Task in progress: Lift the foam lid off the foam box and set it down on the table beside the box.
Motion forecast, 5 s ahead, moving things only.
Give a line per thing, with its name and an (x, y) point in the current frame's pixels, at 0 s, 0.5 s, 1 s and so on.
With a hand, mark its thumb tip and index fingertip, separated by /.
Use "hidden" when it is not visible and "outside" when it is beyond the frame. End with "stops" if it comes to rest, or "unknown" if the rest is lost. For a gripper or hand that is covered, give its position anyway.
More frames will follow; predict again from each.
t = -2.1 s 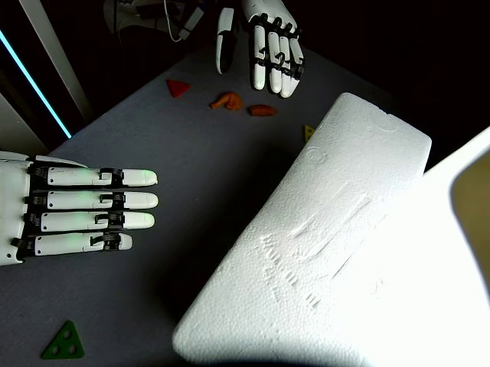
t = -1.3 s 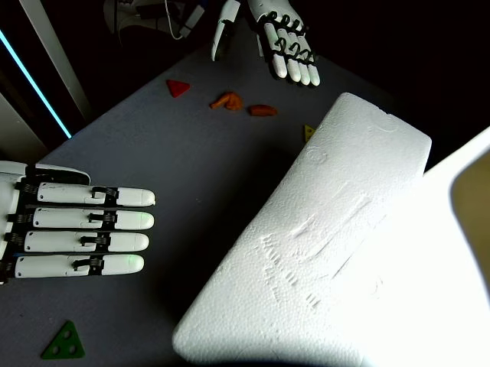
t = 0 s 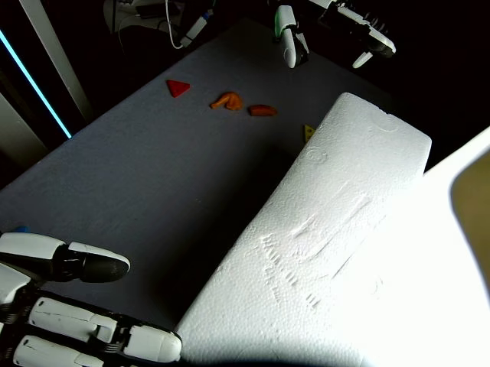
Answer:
white foam lid: (320, 245) (320, 245) (320, 245) (320, 245) (320, 245) (320, 245) (320, 244) (321, 242) (326, 228) (323, 205) (312, 184)
left robot hand: (129, 267)/(181, 348) (156, 298)/(201, 365) (163, 309)/(207, 365) (171, 312)/(214, 365) (182, 305)/(223, 365) (189, 302)/(228, 365) (192, 303)/(228, 365) (193, 302)/(230, 365) (191, 287)/(237, 365) (179, 259)/(249, 361) (159, 234)/(236, 336)
right robot hand: (292, 67)/(394, 52) (303, 87)/(403, 76) (309, 98)/(404, 92) (313, 106)/(404, 104) (313, 110)/(404, 113) (315, 113)/(405, 118) (318, 111)/(407, 119) (321, 108)/(411, 115) (324, 92)/(421, 94) (324, 74)/(416, 64) (315, 59)/(404, 40)

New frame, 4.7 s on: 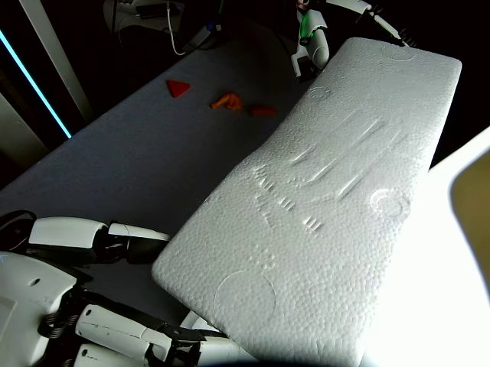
white foam lid: (320, 193) (306, 178) (292, 163) (274, 147) (252, 145) (235, 153) (222, 163) (209, 176) (196, 190) (192, 198) (189, 200)
left robot hand: (172, 245)/(256, 358) (149, 227)/(222, 321) (126, 210)/(187, 285) (104, 191)/(158, 255) (85, 184)/(136, 242) (76, 185)/(129, 240) (74, 188)/(131, 244) (73, 199)/(128, 257) (73, 210)/(125, 270) (70, 212)/(121, 278) (64, 221)/(115, 283)
right robot hand: (322, 67)/(410, 50) (311, 53)/(400, 33) (301, 39)/(389, 16) (289, 27)/(375, 4) (273, 29)/(356, 9) (257, 38)/(341, 27) (245, 47)/(326, 47) (235, 60)/(307, 70) (226, 73)/(287, 93) (218, 77)/(280, 99) (216, 75)/(280, 97)

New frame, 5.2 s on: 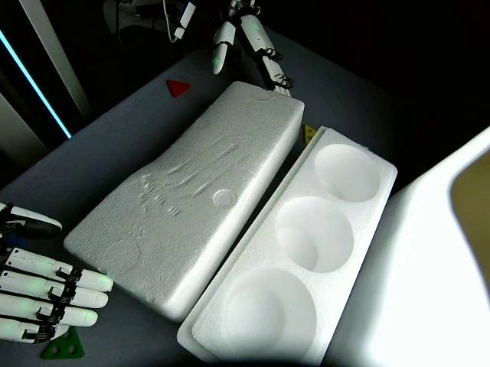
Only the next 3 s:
white foam lid: (188, 200) (185, 199) (189, 198) (199, 208) (202, 213) stops
left robot hand: (61, 227)/(113, 284) (51, 232)/(103, 287) (48, 227)/(102, 280) (46, 226)/(102, 276) (49, 225)/(106, 270) (85, 189)/(150, 215) (107, 168)/(176, 182)
right robot hand: (216, 73)/(280, 96) (214, 70)/(280, 93) (216, 63)/(282, 87) (216, 58)/(283, 88) (220, 53)/(289, 79) (219, 56)/(293, 72) (218, 57)/(296, 67)

